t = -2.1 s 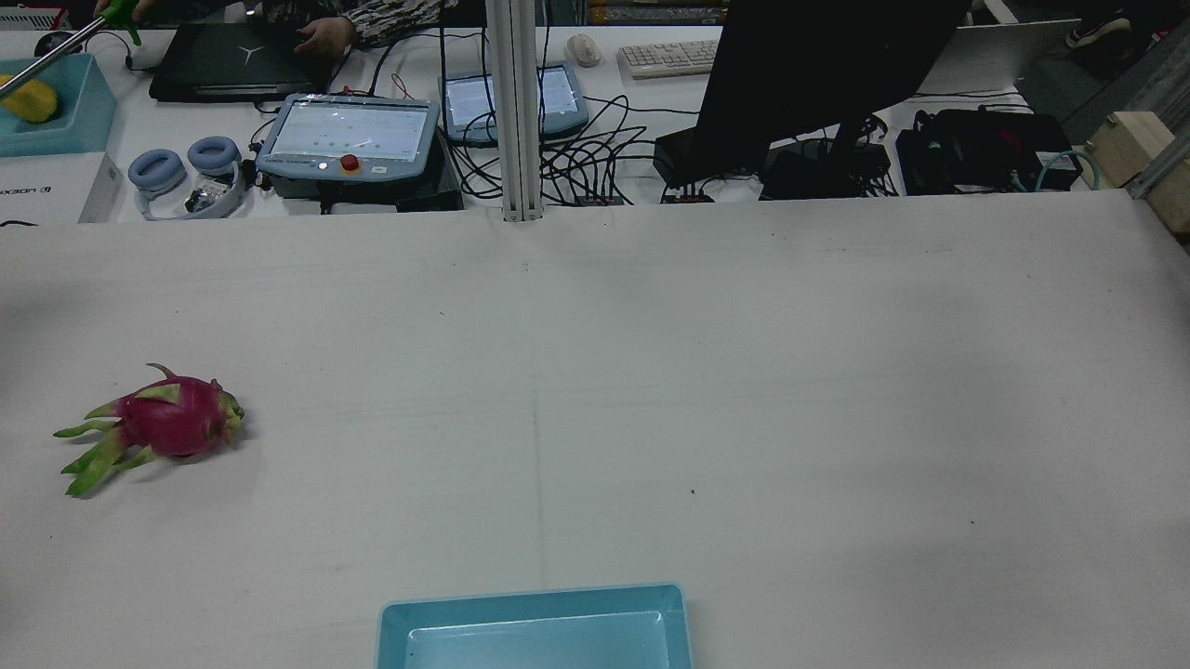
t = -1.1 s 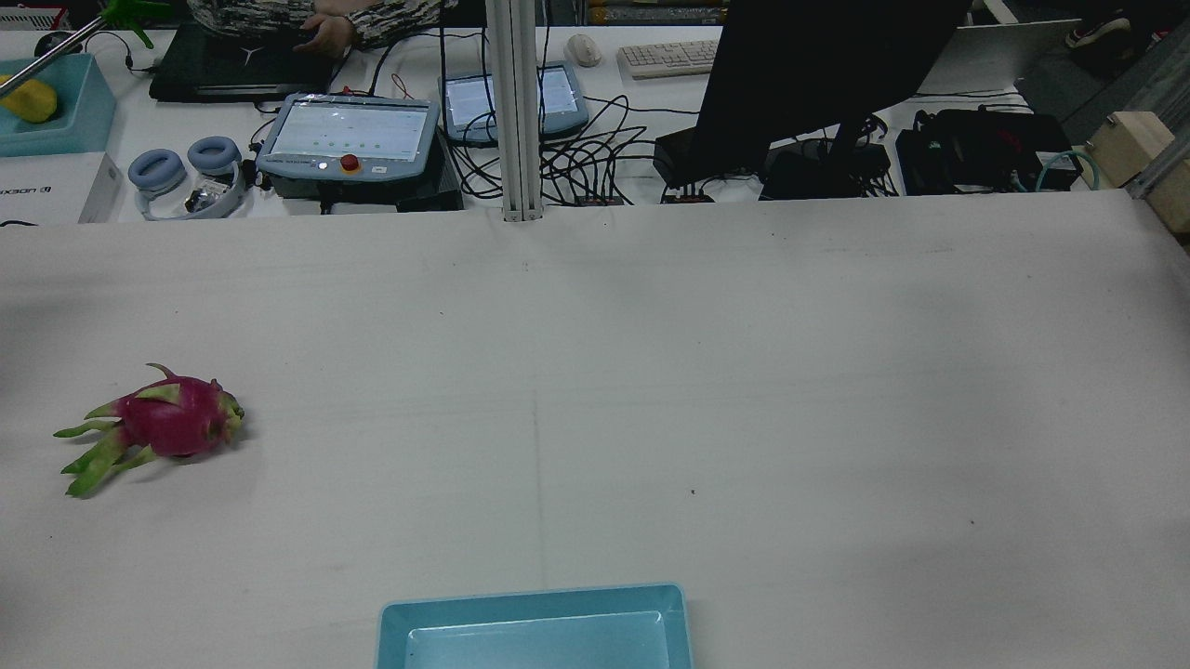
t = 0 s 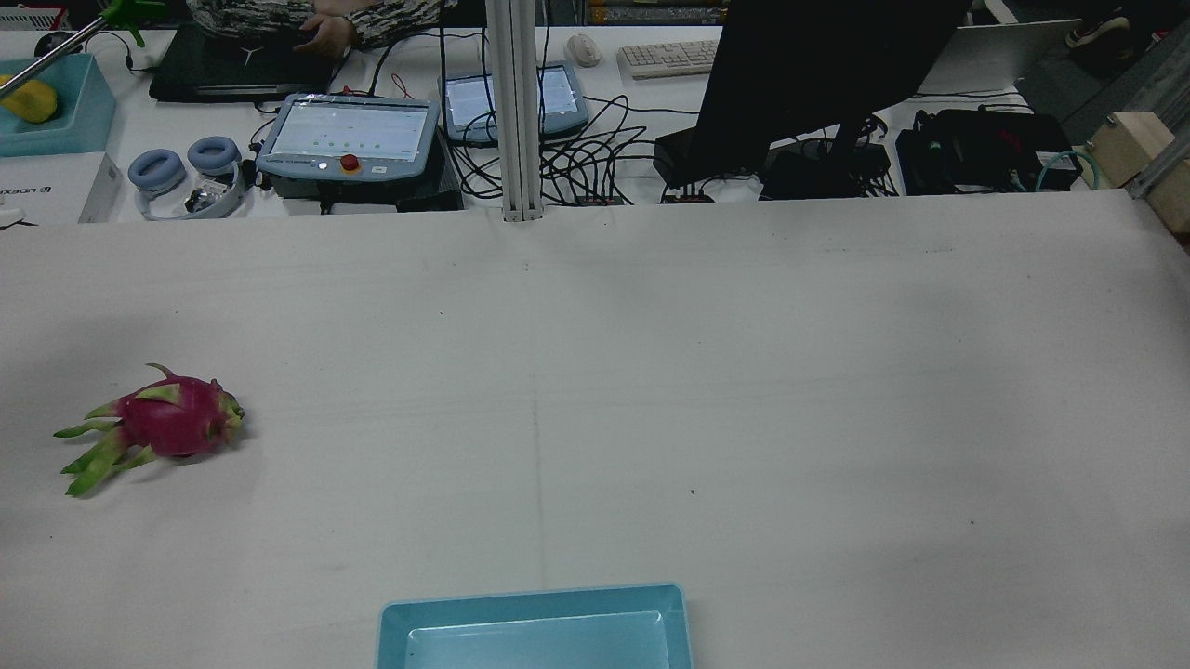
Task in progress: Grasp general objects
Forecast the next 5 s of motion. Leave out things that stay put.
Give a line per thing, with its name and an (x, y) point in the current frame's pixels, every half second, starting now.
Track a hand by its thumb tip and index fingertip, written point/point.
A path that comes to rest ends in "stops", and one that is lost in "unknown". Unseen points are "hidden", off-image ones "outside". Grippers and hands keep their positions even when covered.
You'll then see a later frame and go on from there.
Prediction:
five-fingered robot hand: outside (0, 365)/(93, 263) (0, 404)/(126, 325) (23, 431)/(168, 304) (48, 451)/(196, 321) (72, 468)/(205, 362) (92, 476)/(211, 386) (104, 478)/(221, 395) (107, 477)/(218, 404) (106, 476)/(205, 410) (105, 474)/(201, 409)

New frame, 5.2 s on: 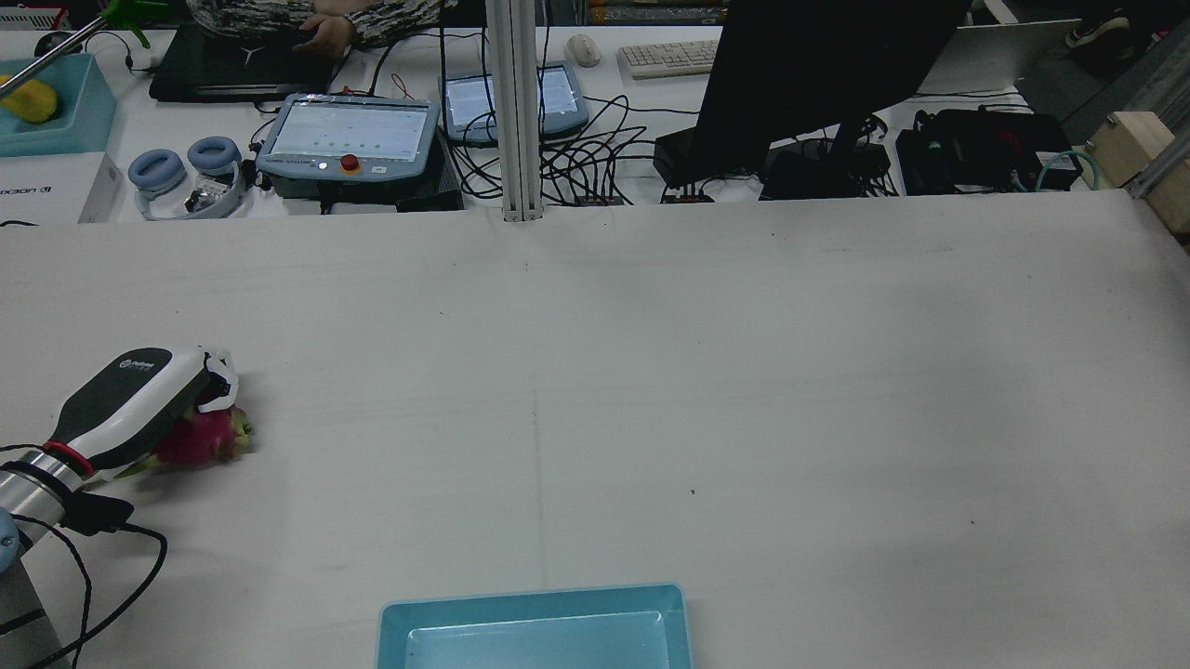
pink dragon fruit: (178, 433) (178, 429) (182, 409) (221, 401) (301, 473) (383, 580) hidden hidden hidden hidden (565, 667)
five-fingered robot hand: (104, 474)/(201, 409) (102, 473)/(201, 405) (99, 449)/(201, 379) (121, 425)/(239, 366) (201, 477)/(316, 436) (337, 601)/(435, 585) (423, 667)/(539, 667) (437, 667)/(599, 666) (450, 667)/(659, 664) (451, 667)/(678, 665) (395, 667)/(531, 649)

